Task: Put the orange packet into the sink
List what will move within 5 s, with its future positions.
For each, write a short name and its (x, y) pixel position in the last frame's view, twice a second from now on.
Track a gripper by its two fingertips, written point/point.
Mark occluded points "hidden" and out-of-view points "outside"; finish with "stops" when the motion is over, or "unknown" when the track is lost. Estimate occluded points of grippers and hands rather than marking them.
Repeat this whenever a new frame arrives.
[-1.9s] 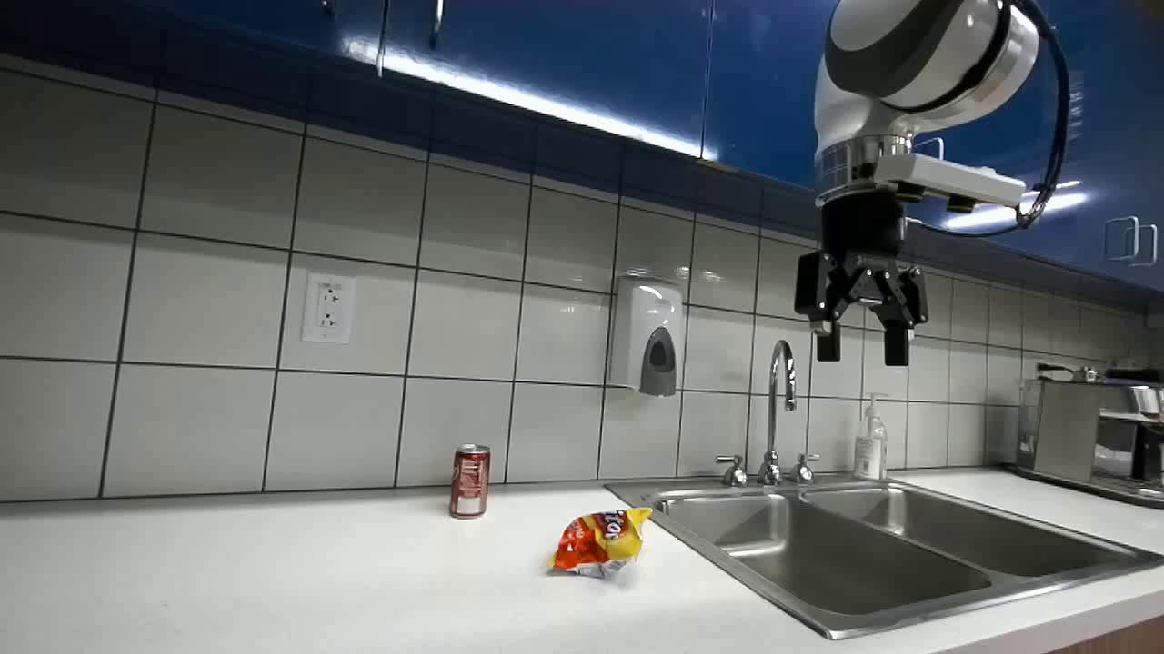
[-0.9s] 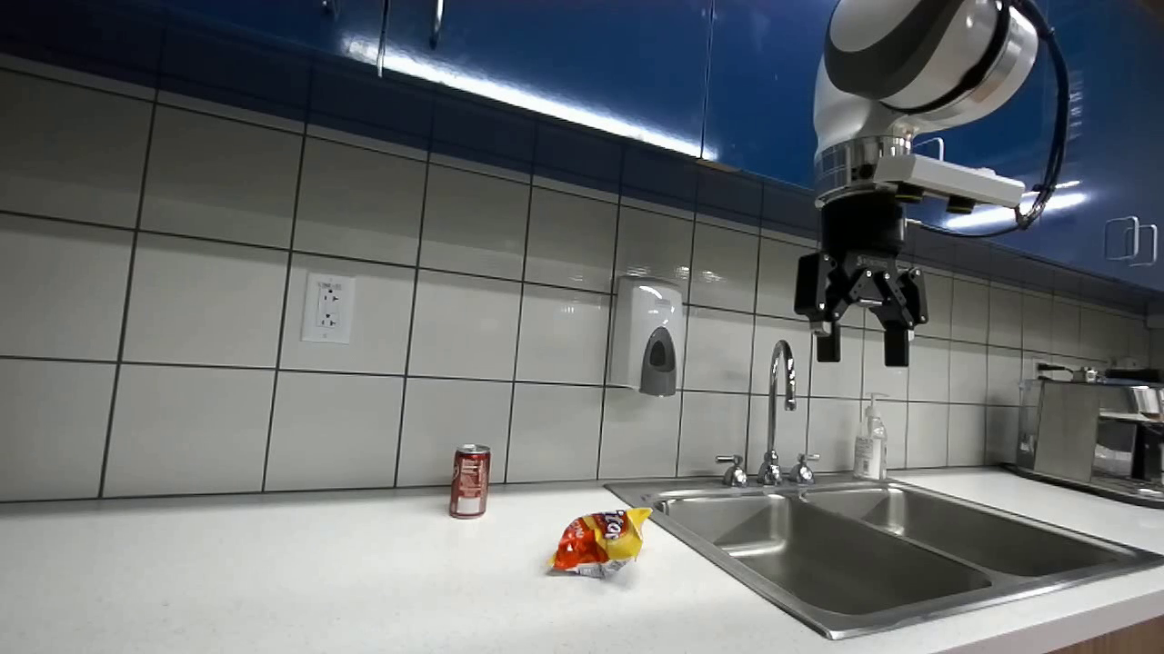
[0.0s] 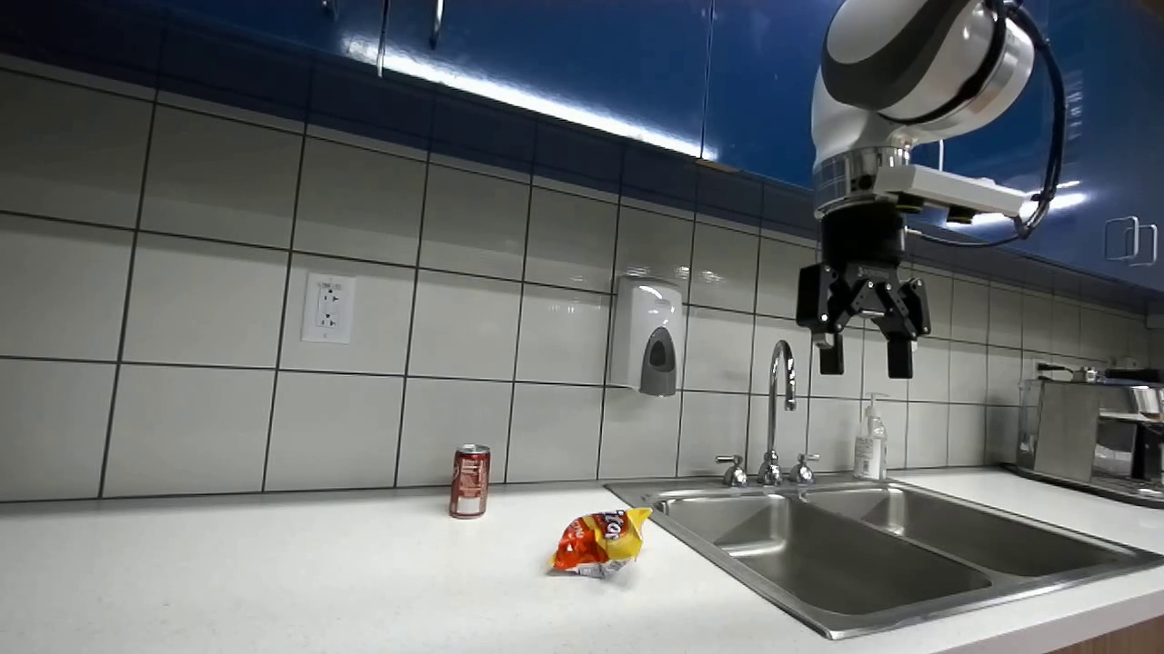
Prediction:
gripper: (895, 377)/(836, 374) (832, 418)/(782, 422) (742, 437)/(694, 447) (734, 467)/(691, 484) (711, 478)/(676, 495) (699, 486)/(676, 500) (687, 492)/(672, 508) (661, 499)/(650, 515) (650, 506)/(643, 523) (645, 511)/(641, 528) (634, 502)/(631, 519)

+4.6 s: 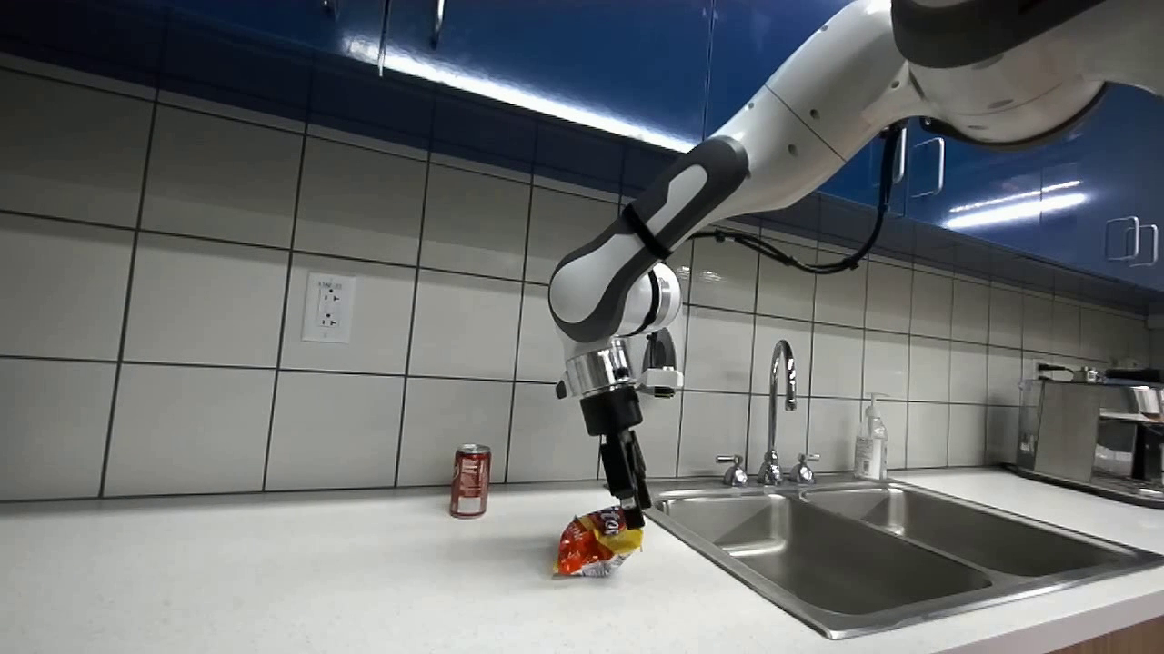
orange and yellow chip packet: (598, 541) (601, 541) (603, 540) (606, 540) (606, 540) (607, 541) (609, 543) (606, 545) (605, 542) (606, 529) (610, 498)
gripper: (642, 508)/(639, 526) (633, 501)/(630, 519) (620, 494)/(617, 512) (603, 483)/(599, 501) (608, 489)/(605, 507) (617, 502)/(615, 521) (621, 510)/(620, 526) (623, 523)/(623, 528) (623, 525)/(623, 525) (615, 505)/(615, 505) (625, 477)/(625, 477)

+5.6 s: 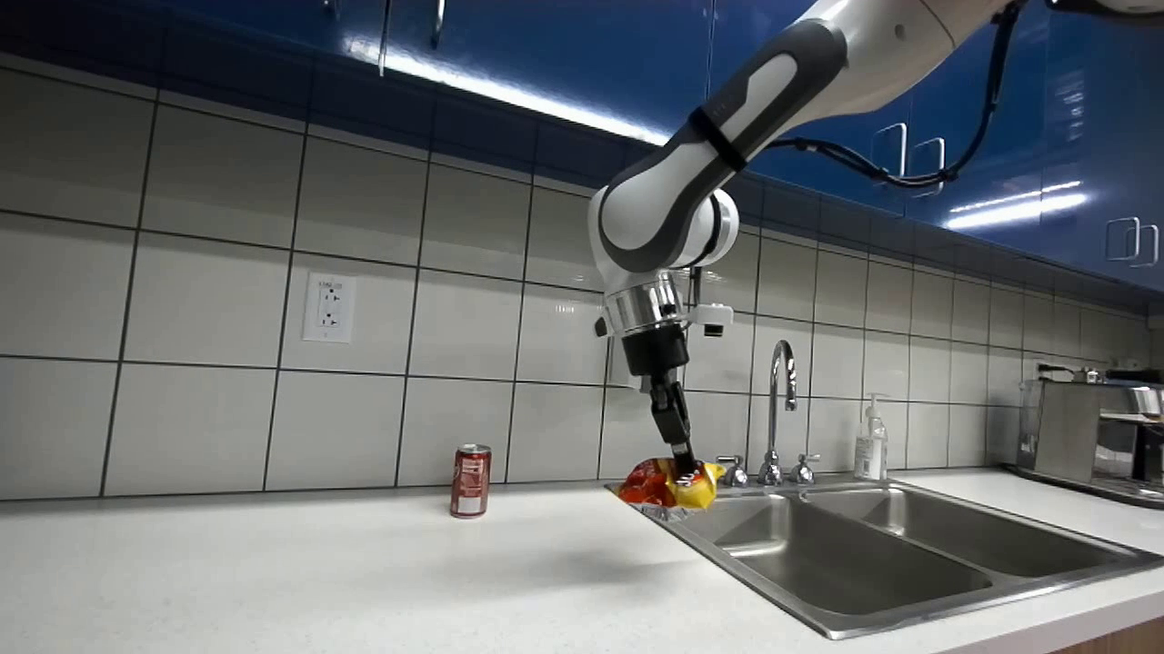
orange and yellow chip packet: (667, 487) (751, 499) (816, 508) (846, 514) (851, 526) (848, 544) (846, 564) (849, 589) (855, 610) (856, 615) (856, 620)
gripper: (687, 470)/(687, 470) (770, 483)/(770, 483) (836, 494)/(836, 495) (869, 499)/(869, 499) (871, 512)/(871, 512) (864, 530)/(864, 531) (863, 553)/(863, 553) (866, 578)/(866, 578) (879, 615)/(879, 615) (887, 635)/(887, 635) (883, 623)/(884, 639)

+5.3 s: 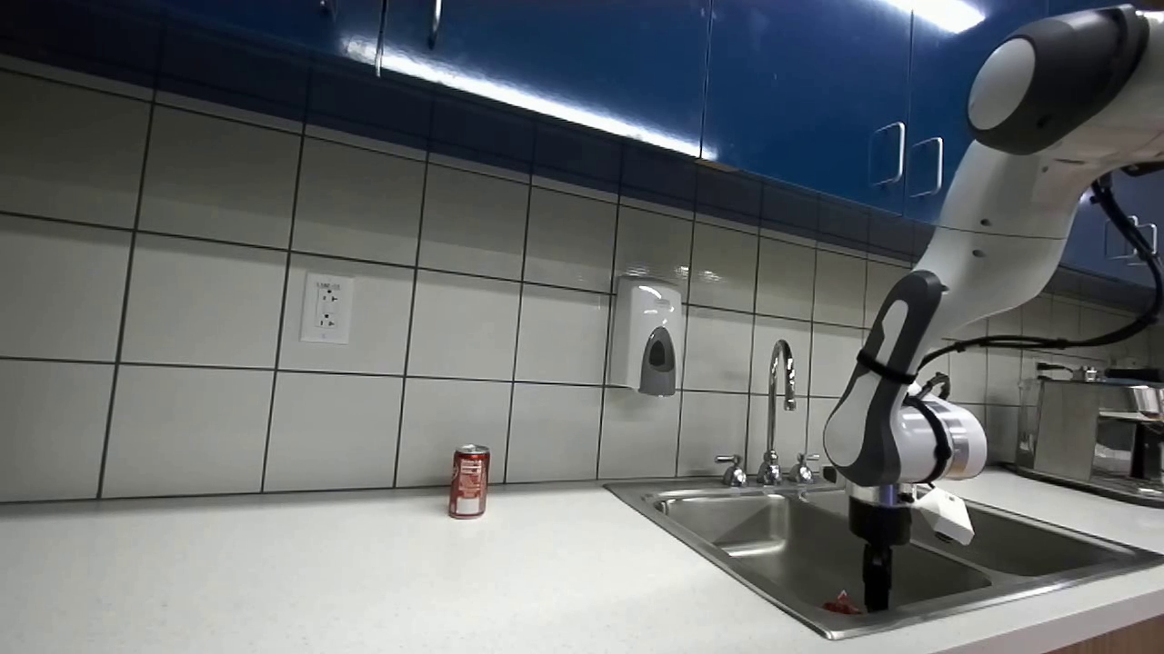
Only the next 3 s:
gripper: (877, 604)/(879, 631) (853, 560)/(855, 590) (821, 519)/(824, 547) (799, 488)/(804, 512) (799, 480)/(792, 494) (790, 480)/(770, 484) (785, 475)/(762, 471)

